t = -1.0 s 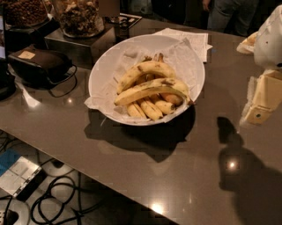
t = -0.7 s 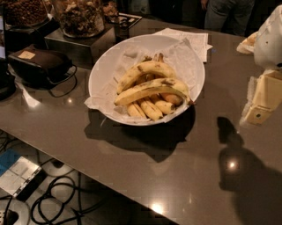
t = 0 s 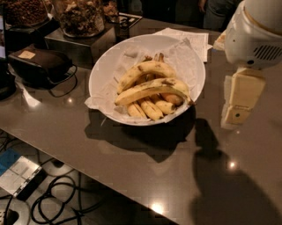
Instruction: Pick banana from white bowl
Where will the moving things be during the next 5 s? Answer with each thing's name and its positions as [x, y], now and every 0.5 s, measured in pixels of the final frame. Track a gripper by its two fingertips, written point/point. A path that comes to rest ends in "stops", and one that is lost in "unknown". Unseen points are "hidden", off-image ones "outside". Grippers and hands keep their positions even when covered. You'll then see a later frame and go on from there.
robot gripper: [229, 127]/[217, 47] [214, 123]/[202, 44] [212, 121]/[200, 41] [186, 114]/[176, 39] [169, 107]/[160, 43] [158, 101]/[151, 48] [155, 100]/[149, 52] [151, 99]/[147, 55] [149, 99]/[146, 58] [149, 99]/[146, 61] [149, 98]/[147, 62]

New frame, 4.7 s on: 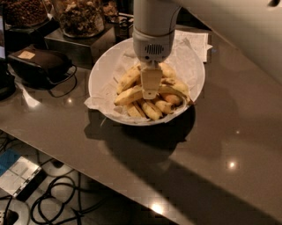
long yellow banana: [153, 89] [153, 89] [153, 89] [152, 89] [152, 90] [151, 90] [150, 89] [146, 87] [139, 84] [132, 82] [116, 84]
robot gripper: [149, 98]/[146, 61] [150, 97]/[147, 63] [150, 99]/[148, 67] [151, 102]/[150, 74] [152, 99]/[152, 83] [151, 100]/[152, 83] [149, 98]/[150, 82] [145, 95]/[145, 80] [137, 92]/[137, 77] [130, 91]/[131, 75] [116, 94]/[117, 77]

